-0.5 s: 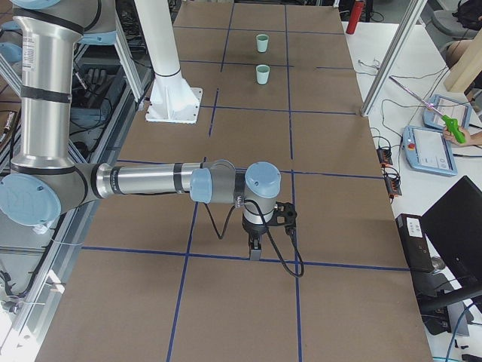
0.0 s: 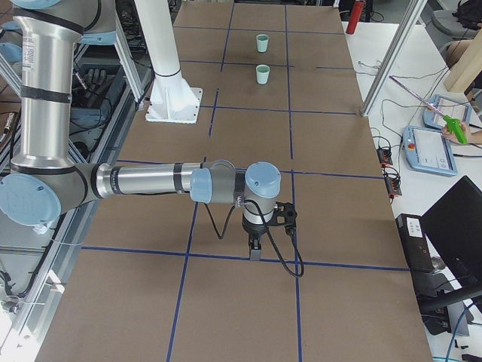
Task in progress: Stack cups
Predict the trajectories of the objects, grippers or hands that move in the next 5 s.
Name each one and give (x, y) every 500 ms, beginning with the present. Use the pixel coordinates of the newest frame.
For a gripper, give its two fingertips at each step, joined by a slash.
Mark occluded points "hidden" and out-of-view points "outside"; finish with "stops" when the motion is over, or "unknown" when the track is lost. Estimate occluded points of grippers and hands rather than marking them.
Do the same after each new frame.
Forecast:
mint green cup: (262, 43) (262, 43) (262, 43) (262, 43) (262, 43) (262, 43) (263, 42) (268, 34) (269, 35) (265, 49) (264, 57)
right gripper: outside outside (273, 23)/(273, 20) (268, 30)/(268, 27) (262, 39)/(262, 36) (262, 39)/(262, 37) (263, 38)/(263, 37) (268, 30)/(268, 29) (269, 31)/(269, 30) (265, 45)/(265, 43) (263, 52)/(263, 50)

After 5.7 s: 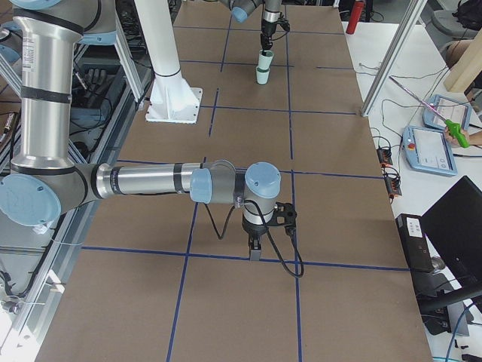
mint green cup: (265, 60) (263, 71) stops
right gripper: (265, 55)/(265, 54) (266, 57)/(265, 53) (274, 40)/(274, 36) (283, 23)/(283, 19) outside outside outside outside outside outside outside

